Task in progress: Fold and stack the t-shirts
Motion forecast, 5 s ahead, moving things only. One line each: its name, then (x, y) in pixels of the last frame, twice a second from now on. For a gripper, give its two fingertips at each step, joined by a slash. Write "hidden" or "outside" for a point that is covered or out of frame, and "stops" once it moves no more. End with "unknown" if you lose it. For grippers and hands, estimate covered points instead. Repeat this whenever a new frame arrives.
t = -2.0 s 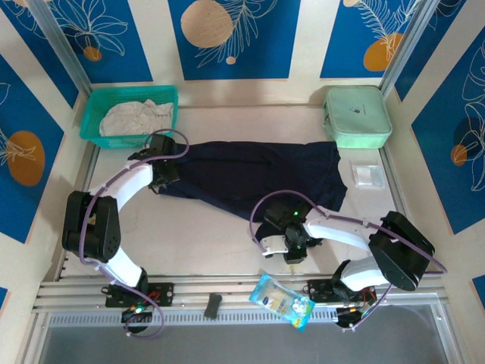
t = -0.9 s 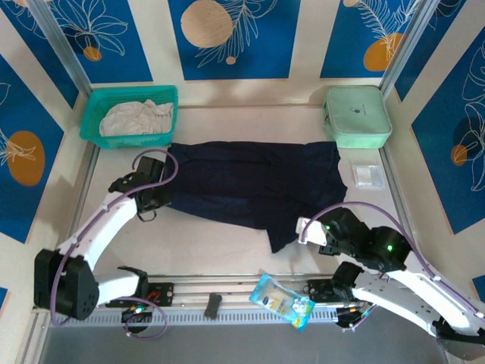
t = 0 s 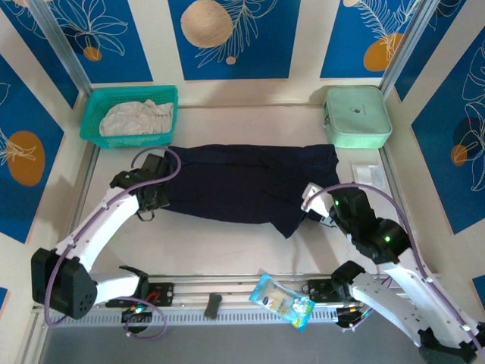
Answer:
navy t-shirt: (253, 185) (253, 180) (253, 178) (253, 177) (253, 176) (253, 176) (253, 176) (253, 175) (248, 171) (239, 167) (234, 169)
robot's left gripper: (150, 202)/(150, 202) (153, 195)/(154, 195) (158, 185)/(158, 185) (160, 185)/(161, 184) (159, 189)/(162, 188) (146, 187)/(166, 185) (144, 183)/(166, 181) (163, 190)/(170, 190) (160, 193)/(167, 193) (166, 219)/(174, 219) (153, 190)/(166, 188)
robot's right gripper: (326, 194)/(326, 194) (320, 173)/(320, 173) (320, 156)/(320, 156) (312, 153)/(312, 153) (304, 149)/(307, 147) (308, 152)/(317, 150) (323, 192)/(332, 195) (321, 202)/(321, 202) (318, 184)/(318, 184) (308, 150)/(308, 150) (305, 155)/(305, 155)

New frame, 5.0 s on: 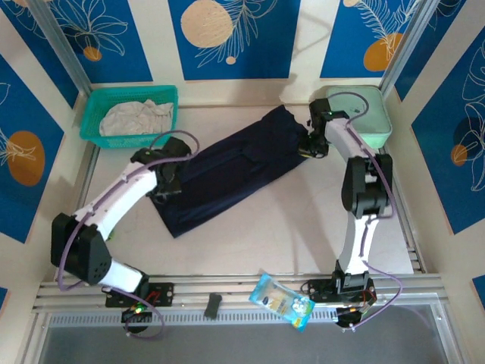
navy t-shirt: (233, 169) (232, 170) (231, 171) (237, 178) (242, 180) stops
robot's left gripper: (153, 190)/(167, 189) (161, 188)/(168, 187) (172, 202)/(179, 202) (198, 232)/(206, 232) (218, 238)/(226, 238) (213, 212)/(234, 212) (192, 243)/(204, 241) (204, 244)/(214, 241) (208, 245)/(215, 243) (212, 243)/(214, 242) (235, 236)/(235, 236)
robot's right gripper: (305, 155)/(305, 155) (275, 173)/(275, 173) (279, 159)/(279, 159) (271, 148)/(271, 148) (267, 145)/(267, 145) (271, 144)/(277, 144) (263, 169)/(273, 168) (265, 188)/(275, 187) (266, 186)/(276, 186) (267, 185)/(277, 185) (279, 184)/(289, 184)

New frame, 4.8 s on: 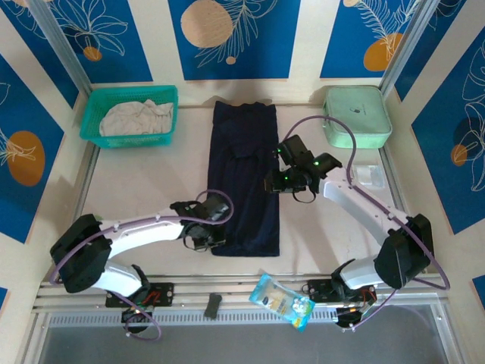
robot's left gripper: (219, 242)/(219, 242) (250, 243)/(250, 243) (240, 237)/(263, 244) (186, 235)/(208, 235) (191, 173)/(213, 191) (209, 215)/(202, 237) (211, 235)/(198, 252) (215, 244)/(202, 256) (219, 247)/(208, 257) (226, 247)/(217, 255) (222, 250)/(222, 251)
robot's right gripper: (271, 185)/(281, 184) (288, 188)/(298, 189) (294, 189)/(305, 191) (286, 210)/(295, 209) (275, 225)/(279, 201) (288, 263)/(277, 246) (285, 259)/(276, 245) (284, 256)/(278, 247) stops

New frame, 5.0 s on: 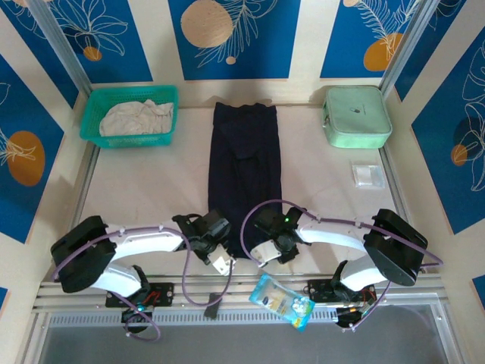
navy t-shirt: (245, 183) (243, 181) (240, 180) (240, 165) (240, 162) (240, 158) stops
robot's left gripper: (222, 250)/(222, 251) (213, 248)/(213, 248) (206, 243)/(206, 243) (214, 182)/(214, 182) (217, 163)/(217, 164) (216, 162)/(216, 162) (211, 135)/(213, 154) (173, 84)/(195, 106) (187, 129)/(199, 157) (212, 190)/(199, 209) (212, 194)/(198, 212)
robot's right gripper: (283, 256)/(278, 248) (279, 249)/(279, 248) (275, 237)/(275, 237) (272, 195)/(272, 195) (273, 170)/(273, 170) (273, 164)/(273, 163) (272, 157)/(283, 144) (284, 125)/(308, 110) (264, 166)/(278, 141) (279, 214)/(270, 193) (279, 210)/(270, 195)

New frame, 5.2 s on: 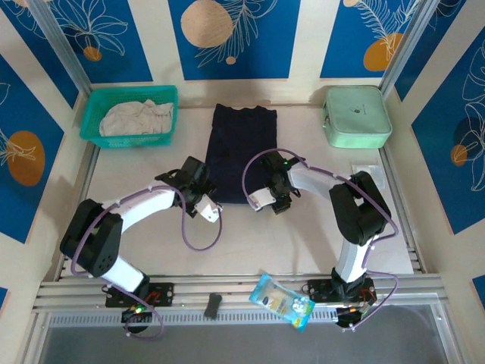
navy t-shirt: (240, 157) (240, 157) (242, 157) (244, 157) (243, 164) (239, 181) (234, 198) (233, 192) (233, 188) (232, 184) (231, 182)
robot's left gripper: (212, 190)/(198, 207) (210, 191)/(197, 207) (210, 191)/(199, 205) (204, 200)/(199, 205) (205, 193)/(204, 193) (209, 192)/(208, 192) (194, 229)/(194, 230) (191, 204)/(191, 204) (198, 171)/(197, 172) (202, 161)/(202, 161) (189, 131)/(197, 150)
robot's right gripper: (277, 209)/(270, 196) (271, 202)/(269, 198) (270, 200)/(269, 200) (269, 202)/(269, 201) (269, 201)/(269, 200) (271, 207)/(271, 207) (276, 237)/(276, 236) (274, 199)/(274, 198) (271, 171)/(271, 170) (268, 164)/(268, 162) (264, 145)/(275, 136)

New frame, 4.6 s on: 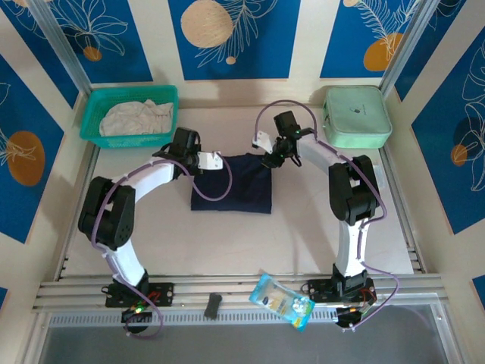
navy t-shirt: (232, 184) (231, 182) (230, 181) (230, 181) (230, 181) (230, 180) (233, 169) (238, 150) (242, 131) stops
robot's left gripper: (202, 158)/(202, 159) (184, 127)/(194, 147) (130, 74)/(165, 90) (147, 159)/(175, 164) (182, 182)/(200, 183) (194, 187)/(207, 188) (205, 178)/(211, 178) (214, 146)/(217, 146) (214, 137)/(219, 137) (201, 133)/(223, 134) (176, 63)/(205, 67)
robot's right gripper: (266, 161)/(269, 155) (266, 139)/(277, 131) (299, 104)/(315, 103) (283, 174)/(299, 177) (259, 184)/(276, 186) (258, 188)/(272, 189) (261, 180)/(263, 181) (268, 147)/(269, 147) (269, 135)/(270, 135) (266, 126)/(286, 133) (291, 78)/(316, 86)

